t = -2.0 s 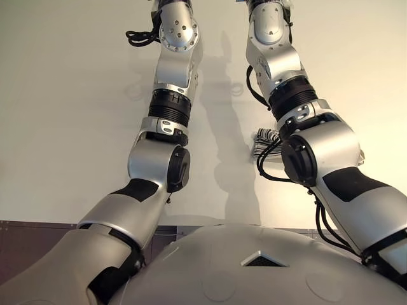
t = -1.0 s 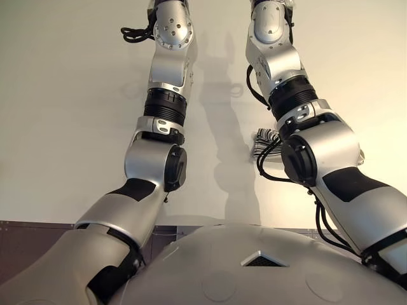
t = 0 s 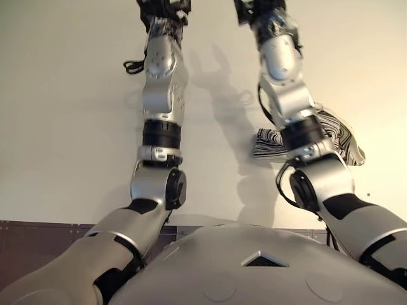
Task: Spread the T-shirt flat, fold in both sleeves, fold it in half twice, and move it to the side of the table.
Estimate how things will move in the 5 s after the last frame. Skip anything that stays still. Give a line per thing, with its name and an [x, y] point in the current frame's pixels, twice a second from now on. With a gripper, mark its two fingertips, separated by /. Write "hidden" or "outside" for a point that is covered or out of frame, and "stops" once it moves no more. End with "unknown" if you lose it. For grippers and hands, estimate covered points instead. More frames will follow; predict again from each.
black and white striped T-shirt: [313, 140] [294, 128] [276, 117] [258, 105] [237, 108] [224, 125] [219, 127] [220, 122] [240, 109] [244, 111] [225, 110]
left gripper: outside outside outside [200, 121]/[219, 132] [173, 103]/[193, 108] [154, 78]/[177, 81] [155, 102]/[176, 107] [163, 130]/[182, 140] [184, 128]/[203, 141] [198, 112]/[214, 129] [159, 109]/[178, 118]
right gripper: outside outside outside [317, 73]/[339, 64] [270, 86]/[279, 66] [235, 125]/[243, 99] [245, 119]/[258, 96] [261, 110]/[278, 89] [259, 135]/[271, 112] [256, 160]/[260, 134] [260, 159]/[265, 133]

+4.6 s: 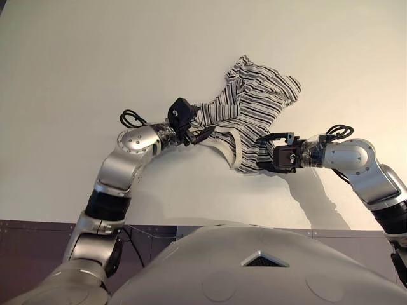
black and white striped T-shirt: [244, 112] [220, 109] [205, 108] [201, 115] [197, 123] [196, 122] [192, 119] [180, 110] [175, 108] [182, 110] [190, 112]
left gripper: [200, 108]/[216, 126] [148, 109]/[168, 116] [135, 109]/[156, 115] [162, 118]/[181, 130] [161, 133]/[181, 144] [163, 134]/[183, 149] [149, 119]/[169, 133] [128, 102]/[149, 114] [125, 96]/[148, 109] [144, 95]/[167, 111] [163, 93]/[186, 113]
right gripper: [256, 165]/[258, 139] [262, 157]/[266, 132] [259, 144]/[266, 120] [254, 144]/[258, 121] [266, 143]/[272, 123] [286, 87]/[314, 77] [262, 130]/[277, 109] [238, 127]/[248, 101] [232, 126]/[241, 100] [252, 138]/[261, 113] [273, 150]/[280, 125]

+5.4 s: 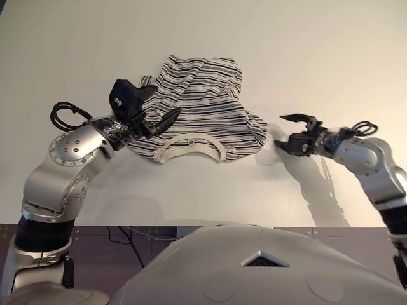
black and white striped T-shirt: [194, 113] [192, 112] [195, 109] [209, 112] [213, 113] [213, 114] [214, 114] [214, 114] [215, 108] [215, 91] [217, 6]
left gripper: [158, 87]/[181, 107] [156, 114]/[174, 132] [162, 117]/[179, 137] [164, 112]/[182, 130] [144, 136]/[156, 163] [148, 121]/[150, 154] [157, 129]/[161, 159] [156, 130]/[159, 153] [153, 118]/[152, 131] [135, 79]/[137, 83] outside
right gripper: [274, 141]/[279, 116] [256, 118]/[253, 75] [320, 51]/[350, 46] [289, 113]/[306, 91] [290, 135]/[301, 112] [286, 143]/[286, 123] [282, 141]/[281, 120] [281, 140]/[281, 122] [284, 124]/[281, 112] [293, 86]/[293, 78] outside

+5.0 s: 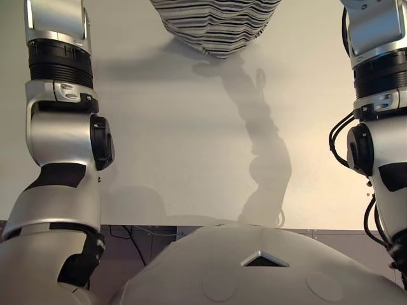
black and white striped T-shirt: [217, 6] [219, 22] [232, 101] [234, 151] [240, 155] [246, 154] [246, 147] [241, 129] [240, 125] stops
left gripper: outside outside [131, 131]/[136, 140] [146, 188]/[149, 205] [106, 167]/[119, 176] [188, 148]/[198, 158] [184, 142]/[194, 152] [179, 127]/[190, 137] [164, 131]/[173, 142] [146, 139]/[152, 152] [129, 147]/[131, 162]
right gripper: outside outside [339, 104]/[347, 94] [300, 220]/[296, 207] [313, 221]/[311, 200] [317, 189]/[317, 169] [278, 107]/[288, 88] [274, 77]/[289, 60] [272, 84]/[287, 68] [269, 101]/[285, 84] [267, 117]/[283, 101]

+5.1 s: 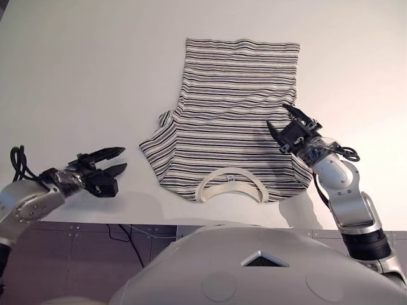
left gripper: [125, 149]/[127, 164] [133, 142]/[135, 153] [141, 136]/[142, 142] [145, 130]/[146, 134] [146, 124]/[147, 128] [148, 124]/[150, 131] [146, 137]/[147, 149] [141, 139]/[142, 153] [141, 136]/[142, 150] [145, 133]/[144, 146] [146, 134]/[146, 137]
right gripper: [266, 120]/[282, 104] [265, 115]/[281, 99] [263, 111]/[279, 94] [262, 110]/[279, 93] [263, 111]/[280, 95] [264, 115]/[281, 99] [267, 119]/[283, 104] [268, 121]/[285, 107] [267, 120]/[285, 106] [266, 115]/[284, 100] [266, 114]/[283, 99]

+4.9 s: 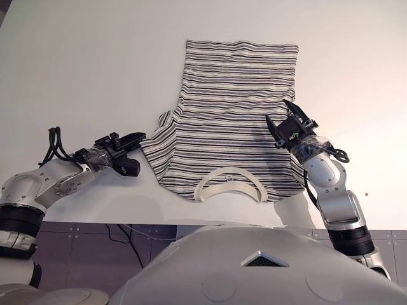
left gripper: [146, 133]/[146, 137] [146, 130]/[147, 133] [160, 121]/[161, 124] [166, 117]/[171, 120] [129, 115]/[142, 116] [92, 113]/[113, 112] [83, 115]/[106, 112] [82, 117]/[104, 114] [80, 119]/[102, 115] [93, 111]/[114, 110] [153, 116]/[170, 137]
right gripper: [266, 114]/[283, 99] [265, 115]/[283, 100] [265, 115]/[283, 100] [275, 125]/[289, 110] [301, 153]/[304, 136] [326, 181]/[320, 162] [324, 171]/[318, 157] [315, 152]/[311, 143] [306, 133]/[304, 130] [270, 142]/[269, 140] [281, 140]/[285, 121]

